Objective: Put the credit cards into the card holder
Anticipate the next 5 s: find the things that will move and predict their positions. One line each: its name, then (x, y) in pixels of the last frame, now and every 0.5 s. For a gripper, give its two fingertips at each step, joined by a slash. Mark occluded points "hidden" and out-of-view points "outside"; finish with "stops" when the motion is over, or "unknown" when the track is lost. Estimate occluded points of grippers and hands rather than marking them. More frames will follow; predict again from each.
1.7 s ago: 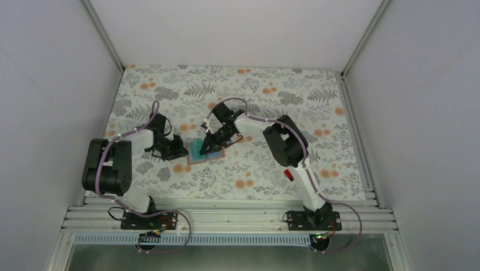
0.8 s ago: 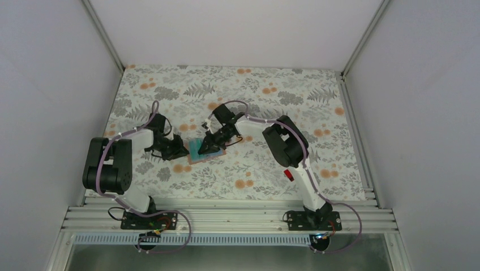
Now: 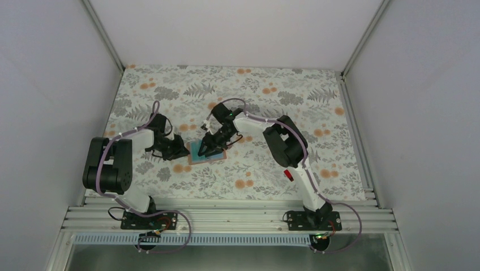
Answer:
red credit card: (295, 171) (295, 171) (295, 171) (294, 172) (288, 183) (286, 185) (287, 184) (279, 189) (275, 192) (271, 195) (268, 195)
robot's left gripper: (187, 154)/(189, 153) (181, 153)/(183, 152) (206, 139)/(209, 138) (214, 146)/(216, 145) (210, 150)/(213, 149) (219, 157)/(221, 157) (237, 153)/(240, 153) (232, 160)/(235, 160) (237, 163)/(240, 163) (253, 174)/(256, 174) (260, 185)/(263, 185)
robot's right gripper: (199, 155)/(204, 156) (207, 147)/(219, 148) (277, 143)/(294, 151) (297, 152)/(307, 159) (282, 168)/(287, 172) (271, 186)/(276, 190) (284, 164)/(290, 167) (282, 185)/(286, 188) (273, 194)/(277, 197) (272, 194)/(285, 202) (267, 199)/(279, 207)

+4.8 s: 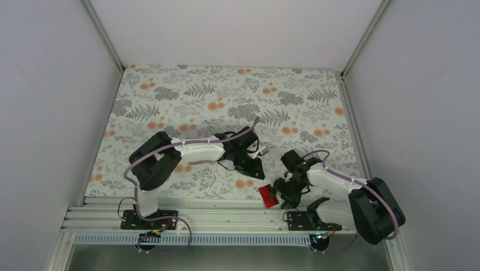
red credit card: (269, 196) (266, 194) (264, 192) (256, 174) (240, 126) (231, 96) (226, 82) (224, 82) (219, 84) (205, 96) (199, 124)
robot's left gripper: (261, 178)/(264, 179) (257, 192)/(260, 192) (257, 193)/(259, 194) (248, 158)/(252, 158) (218, 120)/(224, 117) (213, 94)/(217, 91) (215, 86)/(218, 83) (217, 83)/(218, 82) (217, 83)/(217, 83) (197, 96)/(198, 96) (193, 130)/(193, 130)
robot's right gripper: (269, 199)/(282, 207) (268, 199)/(276, 206) (268, 200)/(269, 201) (259, 181)/(259, 181) (241, 133)/(241, 133) (234, 101)/(234, 101) (230, 93)/(230, 94) (228, 93)/(228, 94) (225, 94)/(225, 95) (229, 99)/(237, 105) (230, 118)/(244, 122)

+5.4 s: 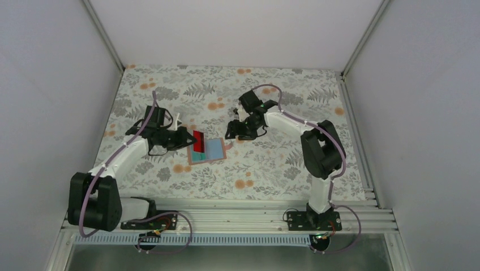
red credit card: (199, 141) (200, 144) (201, 146) (202, 150) (204, 151) (204, 151) (204, 151) (206, 150) (206, 149) (208, 150) (211, 151)
robot's left gripper: (196, 140)/(196, 140) (197, 142)/(197, 142) (198, 146)/(199, 146) (201, 150)/(201, 150) (202, 150)/(202, 150) (202, 150)/(202, 150) (202, 150)/(202, 150) (203, 148)/(204, 148) (204, 148)/(204, 148) (205, 149)/(205, 149) (209, 150)/(209, 150)
robot's right gripper: (226, 138)/(239, 138) (226, 141)/(234, 142) (230, 143)/(231, 143) (231, 145)/(231, 145) (231, 146)/(231, 146) (221, 141)/(227, 140) (224, 147)/(226, 146) stops

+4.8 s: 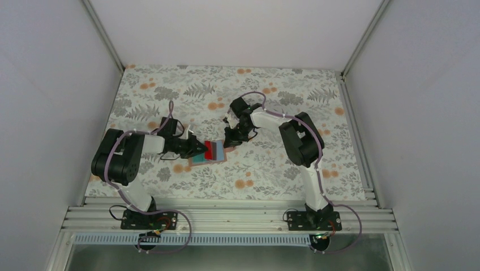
robot's left gripper: (208, 150)/(208, 150) (209, 152)/(211, 151) (210, 152)/(216, 149) (204, 150)/(216, 147) (204, 152)/(216, 149) (206, 154)/(219, 150) (206, 155)/(221, 152) (199, 147)/(219, 144) (183, 156)/(202, 152) (181, 162)/(199, 157) (185, 162)/(202, 157)
robot's right gripper: (225, 147)/(225, 147) (225, 147)/(225, 147) (225, 147)/(225, 147) (224, 148)/(225, 148) (223, 148)/(223, 148) (222, 149)/(222, 149) (222, 150)/(222, 150) (219, 151)/(224, 152) (229, 155)/(240, 154) (229, 157)/(232, 157) (222, 155)/(226, 155)

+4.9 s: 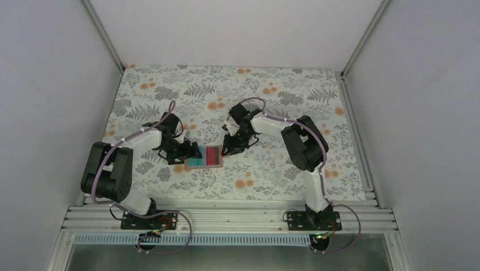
robot's left gripper: (184, 162)/(201, 157) (186, 162)/(202, 157) (189, 156)/(204, 151) (197, 152)/(210, 146) (209, 154)/(221, 149) (211, 141)/(222, 138) (194, 151)/(198, 150) (199, 153)/(202, 152) (204, 152)/(208, 152) stops
robot's right gripper: (222, 155)/(227, 155) (223, 154)/(224, 154) (223, 154)/(224, 154) (222, 154)/(223, 154) (221, 153)/(222, 153) (220, 151)/(225, 151) (223, 150)/(230, 150) (229, 147)/(236, 148) (233, 151)/(235, 151) (232, 151)/(233, 151) (231, 151)/(231, 151)

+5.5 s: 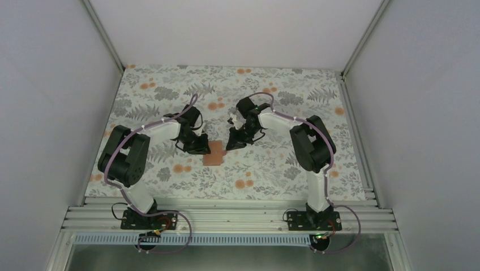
robot's right gripper: (228, 149)/(228, 149) (220, 146)/(220, 146) (217, 149)/(217, 149) (216, 152)/(216, 152) (213, 150)/(213, 150) (214, 148)/(215, 149) (221, 144)/(230, 144) (220, 148)/(227, 148) (224, 150)/(225, 150) (220, 149)/(220, 149) (216, 152)/(216, 152)

